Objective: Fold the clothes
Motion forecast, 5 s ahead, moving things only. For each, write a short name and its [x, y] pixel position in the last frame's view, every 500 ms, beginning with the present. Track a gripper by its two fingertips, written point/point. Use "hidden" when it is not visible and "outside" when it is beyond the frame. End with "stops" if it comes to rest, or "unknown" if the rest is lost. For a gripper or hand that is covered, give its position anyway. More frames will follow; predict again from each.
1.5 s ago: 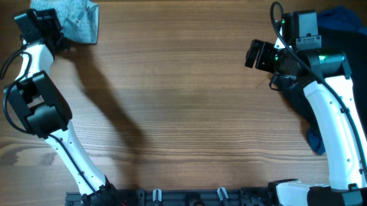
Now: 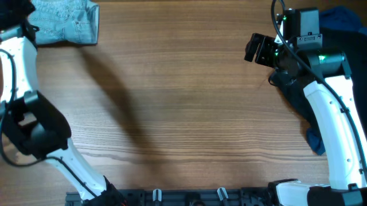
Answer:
robot's left gripper: outside [30, 16]/[30, 16] [39, 21]/[39, 21] [70, 2]/[70, 2] [76, 29]/[76, 29] outside [27, 2]/[27, 2] [40, 28]/[40, 28] outside outside [104, 7]/[135, 13]
robot's right gripper: [248, 47]/[278, 55] [246, 47]/[276, 56] [246, 47]/[276, 55] [244, 47]/[274, 56] [244, 48]/[274, 56] [243, 48]/[272, 56] [241, 48]/[270, 56] [241, 47]/[270, 56] [241, 50]/[269, 61] [261, 67]/[293, 81] [274, 84]/[306, 102]

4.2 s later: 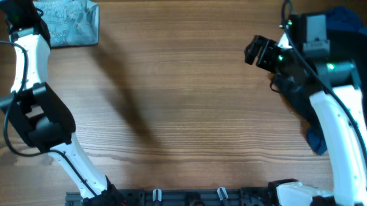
robot's left gripper: outside outside [121, 27]/[149, 33] [127, 35]/[155, 41] stops
robot's right gripper: [249, 51]/[278, 63] [263, 79]/[295, 92] [279, 83]/[310, 103] [284, 84]/[317, 103] [284, 84]/[317, 103] [286, 81]/[320, 100] [301, 64]/[327, 83] [294, 84]/[320, 96] [297, 92]/[325, 102] [293, 96]/[320, 103] [285, 97]/[312, 101]

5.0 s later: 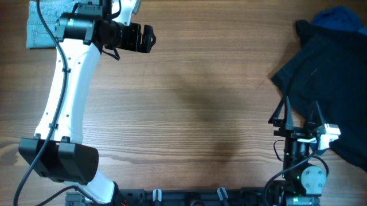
robot's left gripper: [127, 35]/[155, 41] [127, 35]/[155, 41] [127, 35]/[155, 41] [127, 35]/[155, 41] [127, 35]/[155, 41] [123, 40]/[152, 46] [121, 23]/[151, 30] [115, 5]/[148, 13] [91, 54]/[124, 55] [90, 94]/[122, 95] [87, 105]/[115, 102]
robot's right gripper: [285, 97]/[312, 101] [277, 98]/[308, 100] [267, 103]/[297, 105] [264, 105]/[294, 104] stops

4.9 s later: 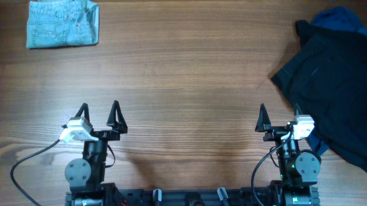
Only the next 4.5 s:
robot's left gripper: [86, 103]/[115, 101] [88, 107]/[116, 104] [90, 109]/[118, 105] [90, 108]/[117, 105] [92, 111]/[119, 107] [95, 109]/[125, 109] stops

